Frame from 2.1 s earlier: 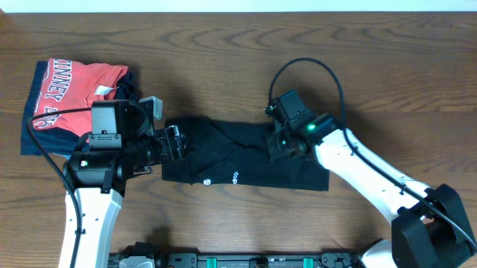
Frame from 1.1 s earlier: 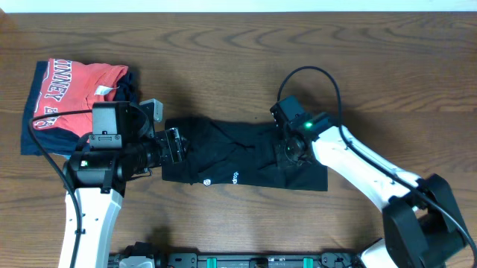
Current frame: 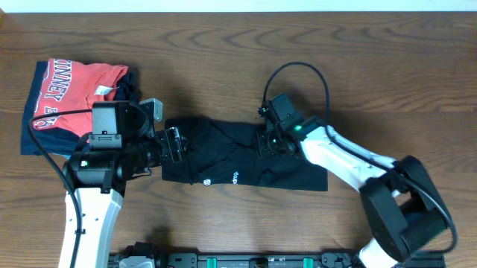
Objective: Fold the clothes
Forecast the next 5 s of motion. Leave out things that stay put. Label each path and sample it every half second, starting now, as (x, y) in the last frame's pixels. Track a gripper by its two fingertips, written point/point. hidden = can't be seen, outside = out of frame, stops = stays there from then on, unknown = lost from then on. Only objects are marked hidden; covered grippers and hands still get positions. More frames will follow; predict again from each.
black shirt with white logo: (244, 153) (244, 153) (244, 153) (247, 153) (256, 154) (266, 154) (274, 156) (266, 158) (258, 160) (258, 163) (269, 167)
robot's left gripper: (166, 144)/(190, 141) (165, 144)/(191, 141) (164, 152)/(194, 150) (167, 153)/(199, 150) (176, 151)/(205, 149) (193, 149)/(216, 151) (218, 155)/(230, 158) (218, 170)/(219, 170) (192, 152)/(194, 152) (248, 147)/(250, 148) (272, 159)/(294, 168)
robot's right gripper: (256, 146)/(268, 144) (249, 135)/(267, 135) (302, 142)/(302, 142) (309, 161)/(309, 161) (329, 162)/(329, 162) (331, 162)/(331, 162) (332, 163)/(332, 163) (334, 168)/(334, 168) (341, 156)/(342, 157) stops

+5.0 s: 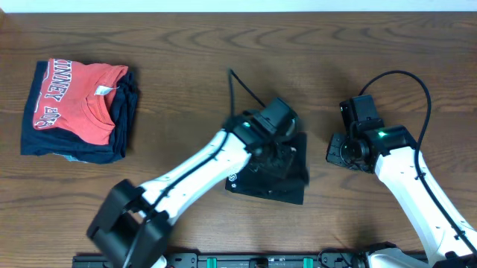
black shirt with white logo: (269, 167) (270, 163) (270, 162) (271, 163) (273, 169) (273, 171) (274, 173) (274, 176) (275, 175) (277, 168) (279, 164)
robot's left gripper: (272, 159)/(294, 168) (247, 162)/(272, 171) (226, 177)/(251, 185) (231, 181)/(244, 185) (231, 187)/(237, 189) (247, 158)/(255, 162) (255, 156)/(260, 159) (224, 157)/(243, 161) (250, 185)/(250, 185) (239, 137)/(240, 137) (251, 156)/(253, 156)
robot's right gripper: (340, 156)/(342, 157) (316, 149)/(331, 151) (290, 184)/(304, 181) (300, 193)/(300, 193) (317, 201)/(328, 201) (304, 153)/(305, 153) (300, 178)/(300, 178) (306, 175)/(308, 176) (308, 163)/(310, 163) (302, 153)/(309, 153) (304, 150)/(304, 150)

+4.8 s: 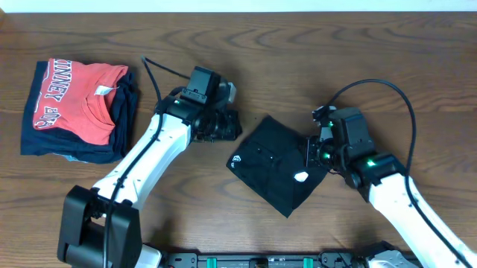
black shirt with white logo: (278, 164) (281, 165) (284, 167) (286, 168) (288, 168) (282, 162) (241, 136) (192, 113) (136, 92) (89, 78) (84, 88)
robot's left gripper: (239, 132)/(245, 132) (255, 175)/(256, 175) (238, 135)/(248, 134) (241, 178)/(268, 174) (257, 180)/(282, 169) (276, 178)/(280, 177) (253, 171)/(254, 170) (135, 72)/(136, 72) (84, 83)/(85, 82) (62, 81)/(63, 80) (62, 108)/(74, 87)
robot's right gripper: (300, 145)/(305, 145) (307, 165)/(307, 165) (308, 167)/(311, 167) (310, 174)/(310, 174) (309, 173)/(309, 173) (308, 172)/(308, 172) (312, 170)/(312, 170) (314, 157)/(316, 157) stops

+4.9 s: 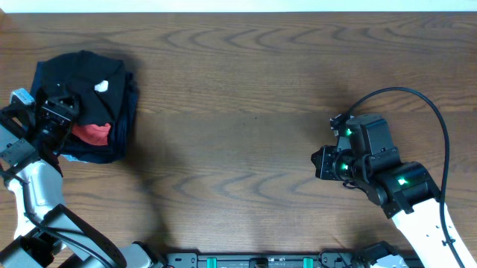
robot's left gripper: (64, 104)/(70, 92) (58, 114)/(70, 91) (57, 101)/(77, 91) (79, 90)/(80, 89) (72, 96)/(78, 90) (113, 94)/(134, 91) (132, 163)/(178, 177) (118, 171)/(166, 182) stops
robot's right gripper: (314, 158)/(316, 158) (314, 157)/(316, 157) (314, 156)/(315, 156) (313, 153)/(315, 154) (312, 150)/(313, 150) (322, 135)/(322, 135) (332, 138)/(366, 132) (327, 142)/(373, 132) (327, 154)/(372, 144) (352, 141)/(399, 136) (352, 154)/(395, 151)

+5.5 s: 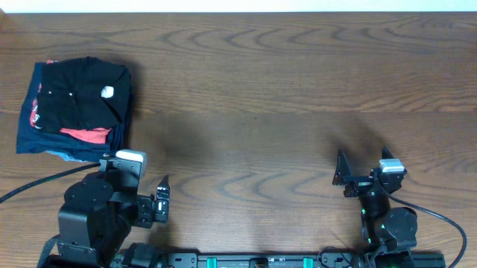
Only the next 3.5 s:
robot's left gripper: (117, 171)/(165, 181) (117, 171)/(165, 181) (115, 168)/(164, 178) (114, 156)/(162, 160) (123, 150)/(168, 152) (134, 153)/(176, 155) stops

